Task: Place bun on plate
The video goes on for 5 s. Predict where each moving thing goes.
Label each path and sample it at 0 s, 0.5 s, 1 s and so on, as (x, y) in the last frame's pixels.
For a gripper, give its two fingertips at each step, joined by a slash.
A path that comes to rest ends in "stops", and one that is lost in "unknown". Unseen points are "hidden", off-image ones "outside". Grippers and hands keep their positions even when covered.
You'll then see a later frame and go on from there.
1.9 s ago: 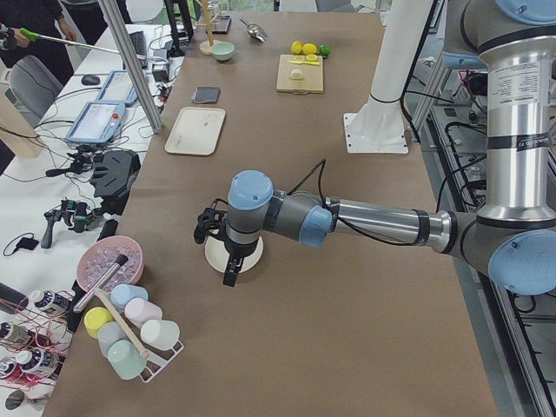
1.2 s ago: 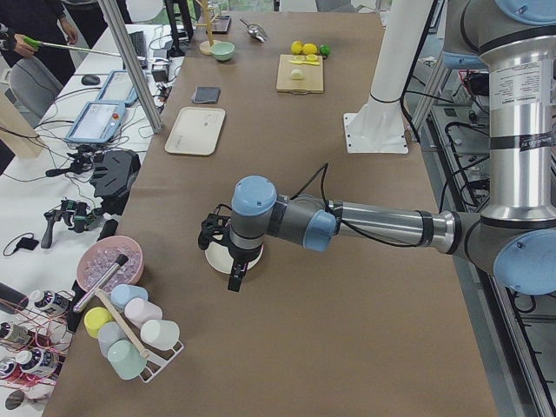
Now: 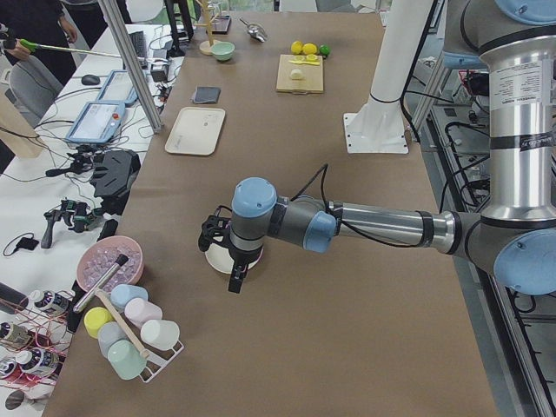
round cream plate: (234, 250) (234, 250) (234, 250) (234, 250) (234, 250) (234, 250) (234, 249) (235, 248) (236, 246) (229, 234) (234, 185)
robot's left gripper: (235, 289)/(245, 260) (236, 290)/(245, 261) (235, 288)/(244, 259) (222, 283)/(234, 255) (212, 287)/(221, 260) (221, 283)/(228, 257) (226, 282)/(231, 257) (232, 279)/(236, 261) (233, 272)/(234, 270) (214, 253)/(214, 252) (215, 202)/(215, 201)

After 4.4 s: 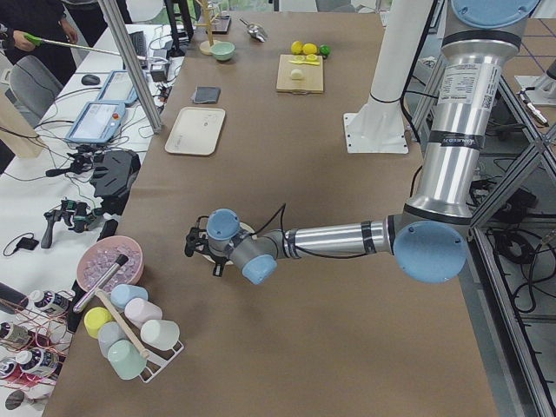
round cream plate: (228, 244) (233, 196) (238, 147) (250, 133) (264, 128) (273, 125) stops
robot's left gripper: (218, 261)/(218, 259) (210, 214)/(211, 213) (239, 164)/(238, 163) (262, 139)/(262, 138) (278, 138)/(278, 137) (280, 141)/(280, 140) (281, 146)/(280, 141) (283, 151)/(278, 134) (282, 151)/(277, 134) (275, 155)/(271, 137) (252, 167)/(253, 149)
robot's right gripper: (271, 3)/outside (270, 5)/outside (270, 8)/(270, 1) (270, 11)/(268, 5) (269, 32)/(268, 26) (275, 49)/(275, 43) (281, 59)/(281, 52) (288, 72)/(288, 63) (293, 77)/(293, 68) (294, 77)/(294, 73) (290, 77)/(290, 76)

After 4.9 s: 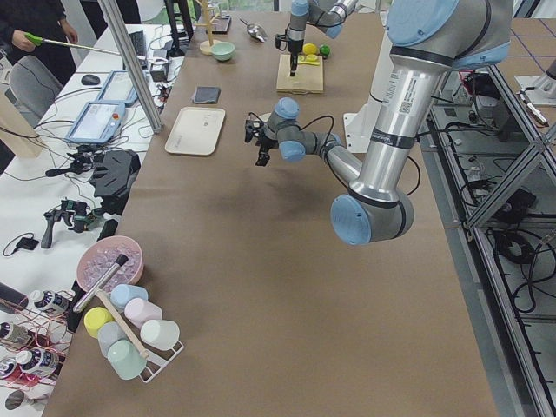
small pale bun: (294, 75) (286, 90) (278, 106) (277, 115) (279, 123) (280, 130) stops
robot's left gripper: (256, 166)/(256, 148) (234, 187)/(237, 169) (231, 210)/(233, 192) (226, 225)/(229, 207) (223, 235)/(227, 215) (223, 241)/(227, 220) (226, 241)/(230, 219) (214, 275)/(224, 250) (203, 309)/(215, 277) (213, 320)/(224, 286) (215, 305)/(225, 273)
robot's right gripper: (291, 76)/(291, 75) (282, 87)/(282, 86) (275, 103)/(275, 102) (274, 116)/(274, 115) (276, 123)/(276, 121) (276, 126)/(275, 118) (271, 118)/(271, 107) (266, 71)/(266, 61) (268, 31)/(267, 23) (270, 5)/outside outside

